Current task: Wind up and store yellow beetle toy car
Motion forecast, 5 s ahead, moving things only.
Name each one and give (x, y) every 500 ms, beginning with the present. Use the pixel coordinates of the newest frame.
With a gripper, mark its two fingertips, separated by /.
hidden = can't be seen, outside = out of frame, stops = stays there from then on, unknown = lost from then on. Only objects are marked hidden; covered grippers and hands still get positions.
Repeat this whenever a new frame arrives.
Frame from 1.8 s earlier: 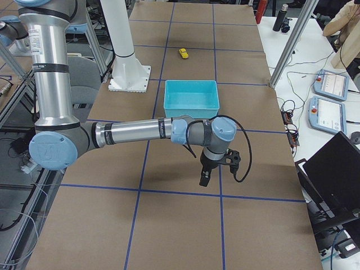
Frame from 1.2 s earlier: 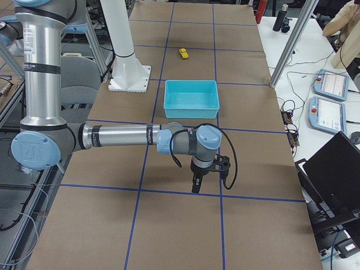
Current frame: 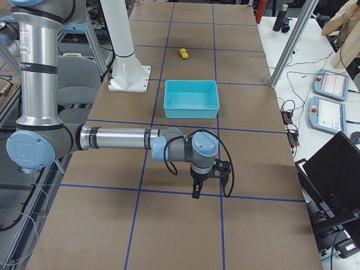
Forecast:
robot's left gripper: (206, 0)/(205, 4) (210, 2)/(208, 7) (208, 20)/(201, 24) (203, 31)/(193, 34) (196, 39)/(186, 41) (191, 47)/(181, 49) (190, 50)/(180, 53) (187, 52)/(177, 55) (187, 53)/(177, 56) stops

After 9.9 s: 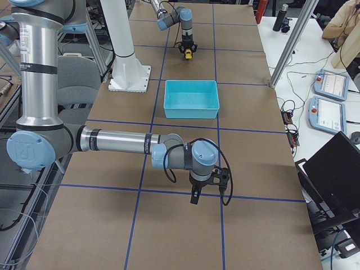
yellow beetle toy car: (188, 54) (188, 55) (188, 54) (187, 52) (186, 50) (185, 47) (186, 52) (187, 59) (189, 67) (191, 76) (192, 84)
robot's left gripper: (190, 59)/(184, 60) (190, 60)/(184, 61) (190, 60)/(184, 60) (189, 58)/(183, 58) (188, 55)/(182, 55) (187, 53)/(181, 53) (186, 49)/(181, 50) (189, 47)/(179, 47) (191, 45)/(181, 46) (193, 42)/(183, 43) (194, 40)/(184, 40)

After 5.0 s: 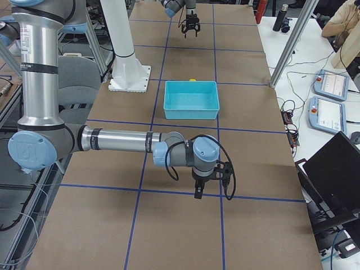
robot's left gripper: (194, 40)/(184, 41) (198, 34)/(190, 37) (206, 20)/(202, 24) (209, 6)/(208, 11) outside/(205, 5) outside/(204, 5) outside/(203, 4) stops
robot's right gripper: (201, 175)/(197, 195) (205, 162)/(205, 181) (211, 129)/(218, 144) (215, 98)/(225, 109) (205, 73)/(216, 81) (191, 64)/(203, 70) (183, 64)/(196, 68) (186, 71)/(198, 74) (186, 75)/(199, 76) (186, 79)/(198, 80) (187, 82)/(199, 83)

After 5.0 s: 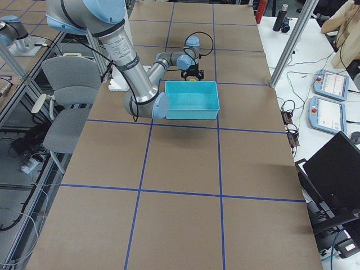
yellow beetle toy car: (192, 84) (192, 84) (192, 83) (186, 70) (187, 79) (188, 89) (186, 98) (184, 102) stops
robot's right gripper: (186, 82)/(199, 83) (188, 83)/(198, 84) (189, 83)/(195, 84) (184, 70)/(190, 71) (183, 74)/(190, 75) (185, 89)/(192, 89) (182, 98)/(189, 99) (180, 99)/(187, 100) (178, 97)/(190, 97) (183, 94)/(197, 96) (185, 109)/(200, 116)

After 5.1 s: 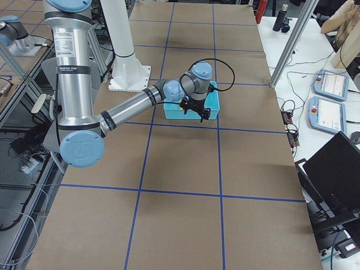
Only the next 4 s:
robot's right gripper: (186, 114)/(201, 122) (187, 137)/(198, 150) (187, 161)/(190, 179) (189, 168)/(184, 187) (189, 171)/(182, 188) (191, 168)/(185, 186) (194, 166)/(188, 184) stops

